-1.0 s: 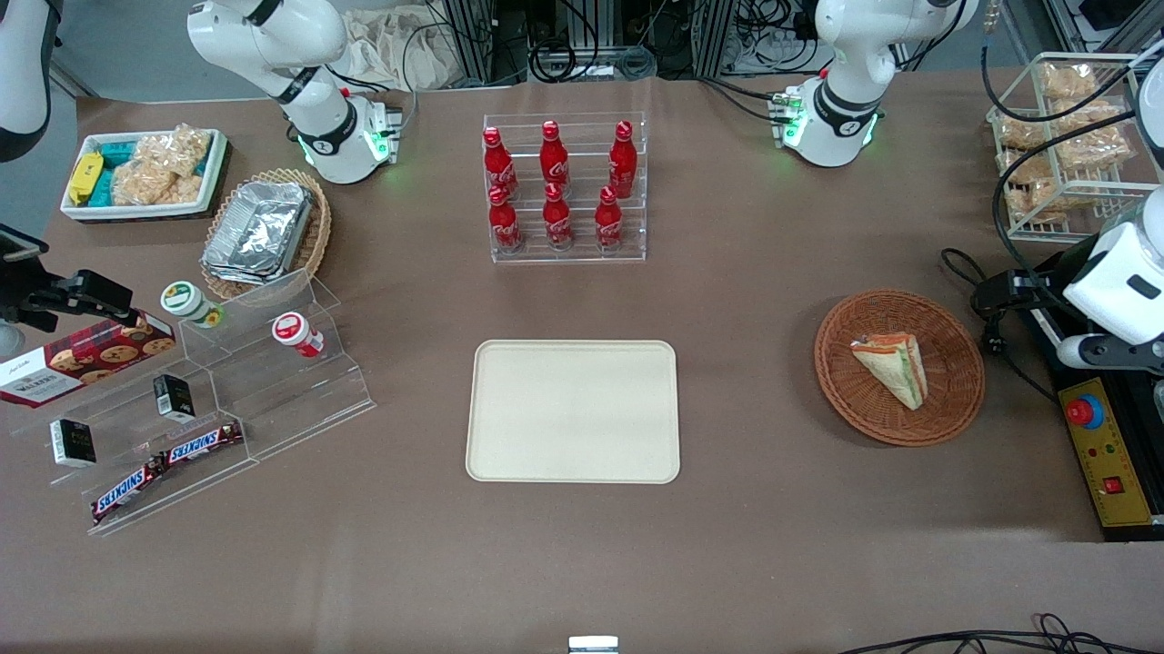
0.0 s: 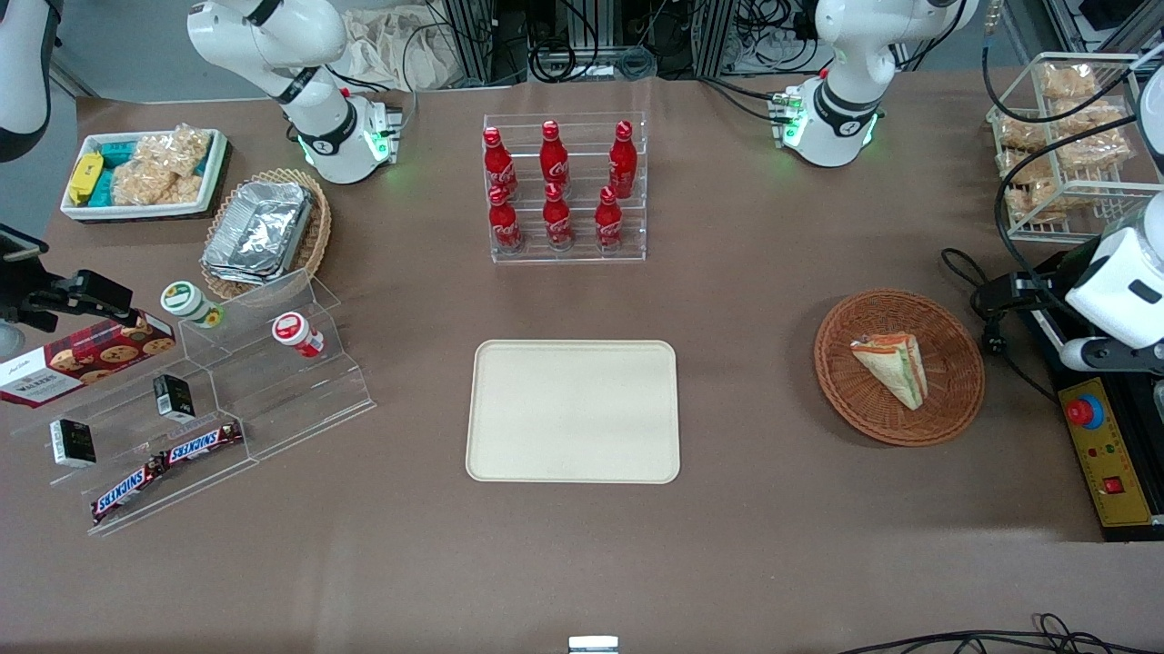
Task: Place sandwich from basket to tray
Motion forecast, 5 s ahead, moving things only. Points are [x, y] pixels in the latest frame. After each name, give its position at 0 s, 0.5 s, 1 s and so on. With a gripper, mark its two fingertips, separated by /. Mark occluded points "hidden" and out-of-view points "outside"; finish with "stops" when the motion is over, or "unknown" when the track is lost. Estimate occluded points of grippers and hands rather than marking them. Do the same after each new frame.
triangular sandwich: [893, 367] [893, 367] [893, 367] [893, 367] [893, 367] [893, 367] [876, 359] [859, 351] [816, 358] [724, 394] hidden
gripper: [987, 318]/[1067, 316] [977, 337]/[1046, 332] [911, 367]/[962, 353] [890, 383]/[932, 363] [891, 385]/[928, 362] [894, 381]/[912, 368] [917, 356]/[929, 348] [947, 334]/[958, 331] [792, 370]/[802, 370] [701, 400]/[710, 400] [666, 411]/[675, 412]

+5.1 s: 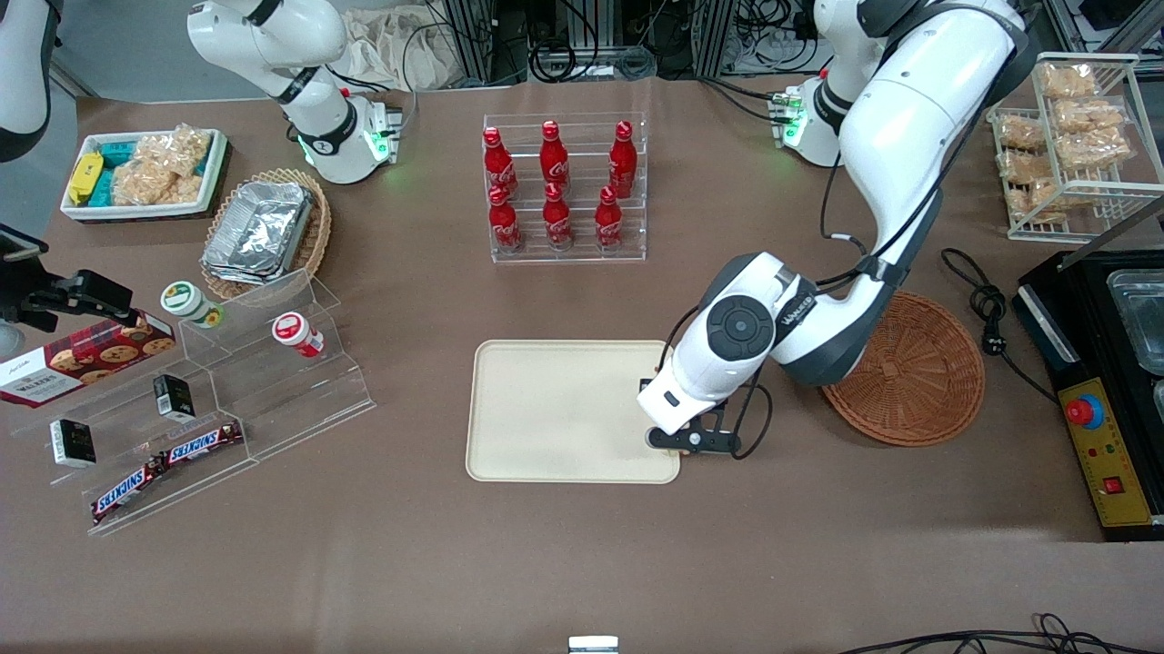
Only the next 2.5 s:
gripper: [666, 412]/[674, 413] [650, 406]/[659, 407] [640, 408]/[655, 410] [636, 404]/[687, 406] [743, 384]/[808, 383] [853, 344]/[928, 338]

